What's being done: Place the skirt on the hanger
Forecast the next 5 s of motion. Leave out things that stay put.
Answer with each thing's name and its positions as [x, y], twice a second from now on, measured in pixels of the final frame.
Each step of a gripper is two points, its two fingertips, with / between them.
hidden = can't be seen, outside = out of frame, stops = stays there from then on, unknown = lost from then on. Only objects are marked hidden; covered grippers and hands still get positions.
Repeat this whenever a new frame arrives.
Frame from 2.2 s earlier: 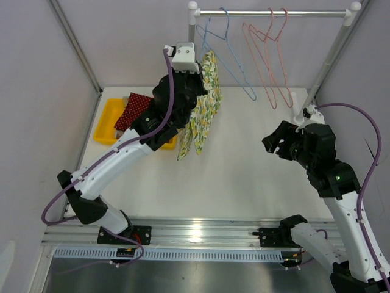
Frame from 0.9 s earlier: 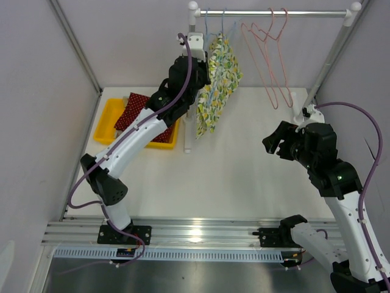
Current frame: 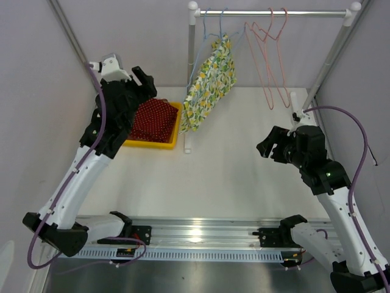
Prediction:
red polka dot skirt: [147, 119] [147, 119] [147, 119] [147, 119] [149, 115] [146, 127] [168, 174] [181, 181] stops
robot's left gripper: [133, 84]/[152, 78] [147, 123]/[161, 119] [153, 133]/[166, 130] [158, 130]/[158, 130] [151, 116]/[151, 116] [129, 108]/[129, 108] [170, 160]/[170, 160] [186, 168]/[201, 169] [147, 167]/[159, 161] [132, 162]/[144, 154] [130, 164]/[143, 156]
robot's right gripper: [258, 146]/[273, 149] [256, 150]/[271, 153] [254, 153]/[269, 156] [254, 153]/[269, 156] [254, 153]/[268, 156] [253, 153]/[267, 156] [251, 156]/[266, 158] [246, 166]/[261, 166] [198, 184]/[212, 178] [158, 186]/[169, 181] [159, 190]/[168, 184]

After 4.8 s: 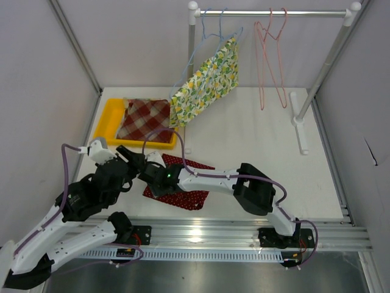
red polka dot skirt: [180, 183] [180, 183] [183, 184] [186, 184] [190, 184] [197, 182] [200, 181] [204, 181] [204, 177] [209, 160] [215, 150]
robot's left gripper: [130, 162]/[143, 155] [133, 164]/[145, 156] [151, 173]/[160, 168] [165, 191]/[175, 187] [167, 193]/[179, 189] [167, 194]/[178, 190] [174, 193]/[184, 191] [181, 192]/[187, 191] [186, 180]/[186, 180] [174, 143]/[174, 143] [159, 128]/[159, 128]
robot's right gripper: [158, 191]/[168, 185] [168, 186]/[168, 186] [186, 176]/[186, 176] [201, 170]/[201, 170] [212, 167]/[212, 167] [219, 165]/[219, 165] [221, 166]/[221, 166] [221, 166]/[221, 166] [232, 159]/[232, 159] [258, 135]/[258, 135] [284, 128]/[284, 128]

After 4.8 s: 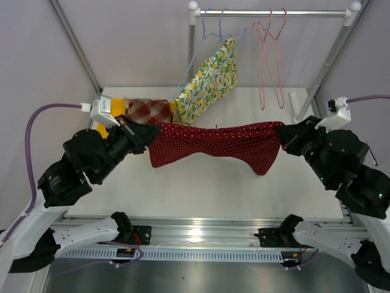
red polka dot skirt: [215, 143] [215, 163] [213, 169] [213, 167] [213, 171] [214, 175] stops
robot's left gripper: [160, 126]/[160, 126] [166, 142]/[166, 142] [168, 130]/[168, 130] [176, 132]/[176, 132] [175, 167]/[175, 167] [177, 176]/[177, 176] [169, 171]/[179, 169] [167, 100]/[179, 103] [210, 53]/[225, 58] [210, 50]/[225, 56] [211, 60]/[224, 65]
robot's right gripper: [278, 126]/[278, 126] [286, 136]/[286, 136] [262, 135]/[262, 135] [259, 133]/[259, 133] [255, 170]/[255, 170] [255, 180]/[256, 181] [255, 170]/[265, 178] [257, 161]/[267, 168] [256, 161]/[266, 168] stops

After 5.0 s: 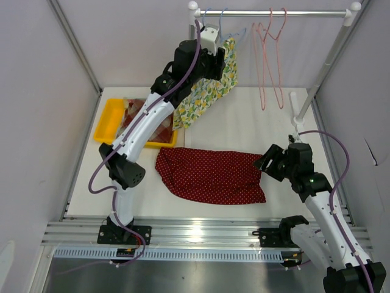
blue wire hanger: [219, 56] [219, 56] [222, 56] [221, 50] [213, 55] [207, 83] [208, 138] [217, 176] [220, 185] stops
robot's left gripper: [211, 60]/[224, 65] [216, 64]/[220, 65] [219, 64]/[219, 64] [217, 59]/[217, 59] [214, 63]/[214, 63] [202, 83]/[202, 83] [195, 148]/[195, 148] [212, 183]/[212, 183] [216, 187]/[216, 187] [212, 187]/[212, 187] [213, 185]/[213, 185]
robot's right gripper: [254, 163]/[265, 169] [254, 164]/[264, 169] [254, 164]/[265, 169] [254, 164]/[265, 170] [254, 164]/[265, 170] [257, 164]/[268, 169] [262, 156]/[274, 161] [257, 166]/[270, 169] [253, 174]/[264, 177] [250, 179]/[259, 182] [248, 180]/[257, 183]

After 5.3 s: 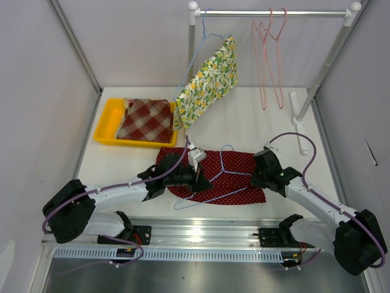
blue wire hanger: [218, 183] [216, 176] [215, 174] [213, 171] [212, 170] [209, 166] [209, 166] [210, 166] [211, 167] [210, 164] [209, 161]
robot's left gripper: [212, 186]/[212, 186] [210, 179]/[210, 179] [207, 176]/[207, 176] [205, 175]/[205, 175] [202, 172]/[202, 172] [199, 168]/[199, 168] [200, 168]/[200, 168] [201, 168]/[201, 168] [201, 169]/[201, 169] [202, 169]/[202, 169] [201, 164]/[201, 164]
robot's right gripper: [252, 180]/[253, 181] [253, 174]/[254, 174] [256, 174]/[257, 174] [263, 172]/[263, 172] [265, 172]/[266, 173] [257, 170]/[268, 176] [210, 180]/[220, 178] [185, 188]/[195, 183] [187, 188]/[195, 184] [193, 183]/[195, 182] [198, 190]/[199, 189]

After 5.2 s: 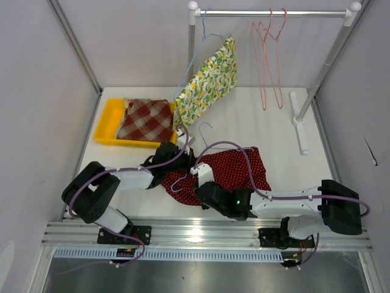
blue wire hanger: [208, 161] [205, 158] [203, 155] [202, 154] [203, 156] [203, 156] [203, 156] [203, 156] [204, 157] [205, 154] [201, 148]
red polka dot skirt: [218, 177] [216, 180] [217, 182] [217, 182] [215, 182] [214, 183] [214, 183] [214, 183] [215, 185] [216, 185] [214, 176]
robot's left gripper: [200, 162]/[200, 162] [198, 161]/[198, 161] [194, 158]/[194, 158] [195, 158]/[195, 158] [196, 160]/[196, 160] [196, 160]/[196, 160] [196, 161]/[196, 161] [196, 161]/[196, 161] [195, 161]/[195, 161] [197, 158]/[197, 158] [192, 151]/[192, 151]
robot's right gripper: [197, 195]/[199, 194] [210, 202]/[212, 201] [211, 215]/[213, 213] [205, 221]/[208, 218] [228, 174]/[238, 174] [249, 164]/[256, 167] [251, 159]/[255, 161] [254, 160]/[254, 160] [259, 166]/[259, 166] [262, 172]/[262, 172] [266, 173]/[266, 173]

